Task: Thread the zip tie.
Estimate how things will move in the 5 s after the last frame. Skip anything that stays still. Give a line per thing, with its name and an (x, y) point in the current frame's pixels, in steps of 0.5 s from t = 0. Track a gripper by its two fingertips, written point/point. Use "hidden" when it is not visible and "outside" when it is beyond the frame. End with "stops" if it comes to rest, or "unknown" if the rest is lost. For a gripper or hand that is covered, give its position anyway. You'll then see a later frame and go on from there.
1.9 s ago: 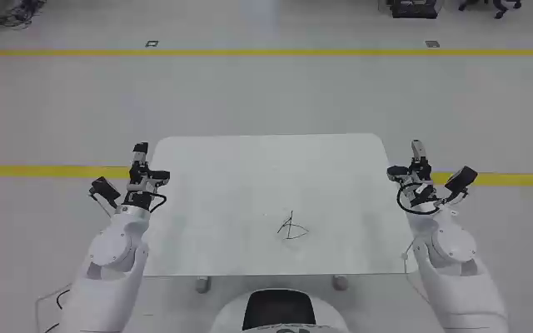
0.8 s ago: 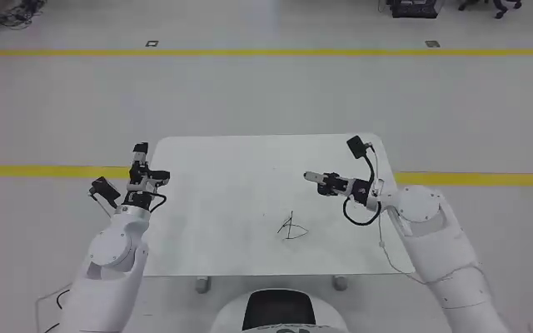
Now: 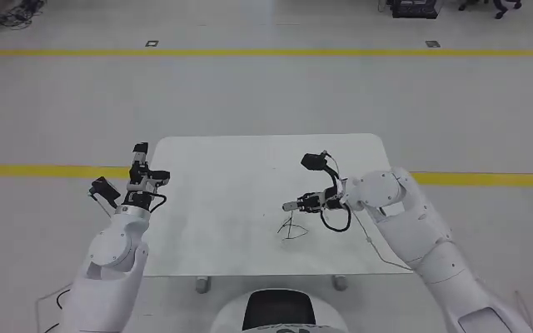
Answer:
robot's right gripper: (282, 207)/(312, 203) (278, 213)/(309, 207) (275, 225)/(313, 219) (276, 225)/(314, 217) (269, 228)/(309, 220) (269, 228)/(308, 220) (272, 226)/(310, 219) (282, 228)/(299, 224) (285, 227)/(296, 225) (289, 224)/(293, 223) (289, 223)/(292, 223)

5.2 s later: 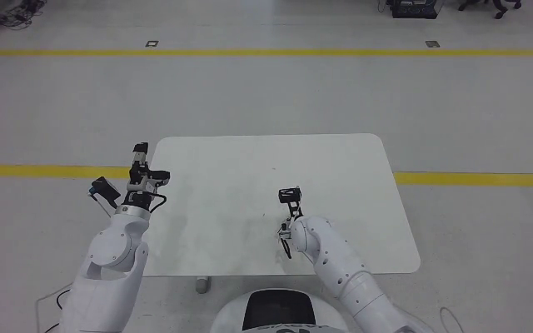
black zip tie: (290, 224) (290, 224) (294, 225) (299, 226) (297, 222) (283, 214) (282, 205) (283, 197) (282, 189) (281, 181) (282, 180)
robot's left gripper: (162, 173)/(142, 145) (162, 173)/(142, 145) (162, 173)/(142, 145) (162, 173)/(142, 145) (162, 173)/(142, 145) (162, 173)/(142, 145) (164, 174)/(145, 145) (202, 194)/(194, 164) (220, 197)/(214, 168) (246, 207)/(247, 180) (252, 211)/(269, 199)
robot's right gripper: (288, 222)/(291, 222) (289, 219)/(289, 219) (295, 219)/(295, 219) (297, 223)/(298, 223) (295, 220)/(296, 220) (281, 211)/(281, 212) (278, 207)/(278, 207) (281, 191)/(282, 191) (282, 183)/(282, 183) (282, 175)/(282, 176) (282, 178)/(282, 178)

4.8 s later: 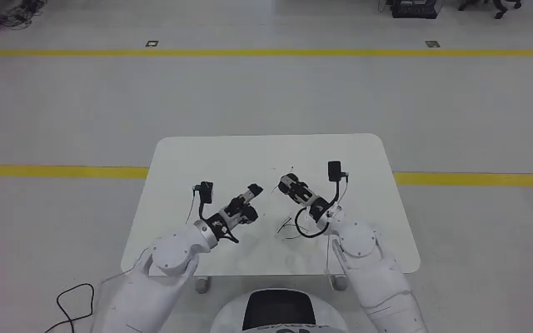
black zip tie: (282, 180) (281, 181) (280, 183) (272, 187) (267, 193) stops
robot's left gripper: (252, 210)/(258, 187) (252, 211)/(271, 200) (254, 210)/(281, 215) (254, 204)/(282, 217) (251, 200)/(279, 212) (252, 199)/(279, 212) (248, 197)/(273, 207) (255, 198)/(271, 205) (258, 198)/(271, 204) (261, 199)/(270, 204) (263, 200)/(268, 202)
robot's right gripper: (281, 177)/(282, 177) (282, 178)/(282, 178) (280, 179)/(280, 180) (269, 185)/(269, 186) (265, 190)/(265, 191) (263, 193)/(263, 194) (262, 195)/(262, 196) (262, 196)/(262, 196) (265, 193)/(265, 193) stops

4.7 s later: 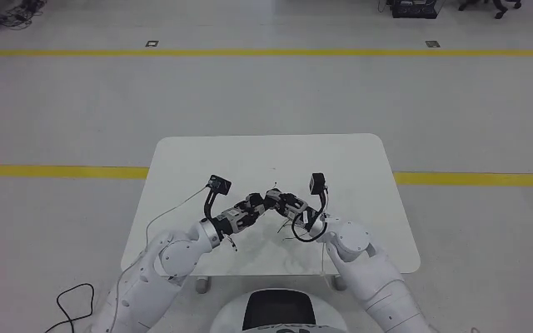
black zip tie: (266, 196) (266, 196) (266, 196) (265, 195) (264, 193) (257, 198) (252, 203) (249, 211) (250, 222) (258, 230) (262, 233)
robot's left gripper: (263, 200)/(269, 203) (263, 200)/(268, 202) (264, 201)/(266, 202) (265, 201)/(265, 201) (259, 198)/(259, 198) (261, 205)/(261, 205) (243, 203)/(243, 203) (241, 208)/(240, 208) (245, 225)/(245, 225) (251, 230)/(251, 230) (253, 236)/(253, 235)
robot's right gripper: (266, 191)/(266, 192) (267, 191)/(267, 191) (267, 190)/(267, 191) (267, 190)/(267, 191) (276, 179)/(273, 201) (278, 180)/(275, 203) (287, 200)/(285, 213) (293, 203)/(286, 218) (298, 217)/(286, 235) (292, 223)/(283, 241) (295, 223)/(286, 239)

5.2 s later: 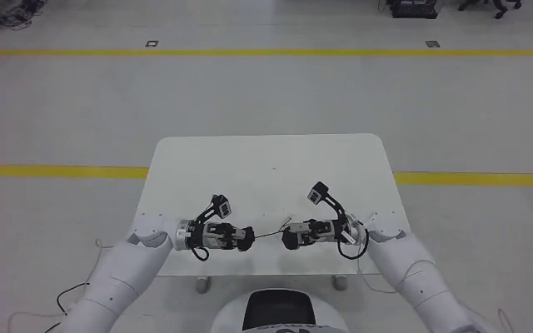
black zip tie: (263, 236) (264, 236) (265, 237) (267, 235) (267, 233) (266, 230) (266, 227) stops
robot's left gripper: (254, 237)/(254, 237) (255, 237)/(255, 237) (257, 238)/(257, 238) (258, 242)/(257, 232) (258, 251)/(256, 223) (266, 246)/(268, 221) (270, 240)/(272, 216) (270, 238)/(272, 214) stops
robot's right gripper: (292, 226)/(284, 240) (284, 231)/(281, 236) (283, 234)/(283, 234) (284, 230)/(284, 231) (283, 229)/(283, 230) (280, 226)/(280, 226) stops

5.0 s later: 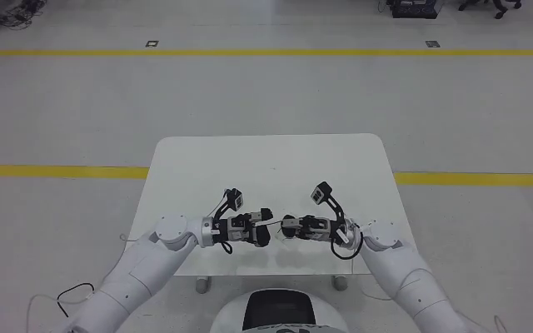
black zip tie: (266, 225) (264, 226) (263, 226) (262, 226) (261, 226) (261, 227) (261, 227) (261, 227) (259, 227) (255, 226) (243, 218)
robot's left gripper: (268, 237)/(269, 212) (269, 238)/(270, 213) (271, 236)/(272, 215) (274, 232)/(275, 220) (275, 227)/(275, 224) (275, 227)/(275, 225) (275, 227)/(275, 225) (275, 227)/(275, 226) (274, 227)/(274, 227) (267, 224)/(267, 224) (257, 215)/(257, 215)
robot's right gripper: (281, 223)/(280, 223) (279, 223)/(279, 224) (278, 224)/(278, 224) (278, 225)/(278, 226) (278, 226)/(278, 227) (278, 226)/(278, 227) (277, 227)/(277, 227) (277, 227)/(277, 228) (278, 224)/(277, 227) (296, 212)/(287, 233) (296, 212)/(287, 233)

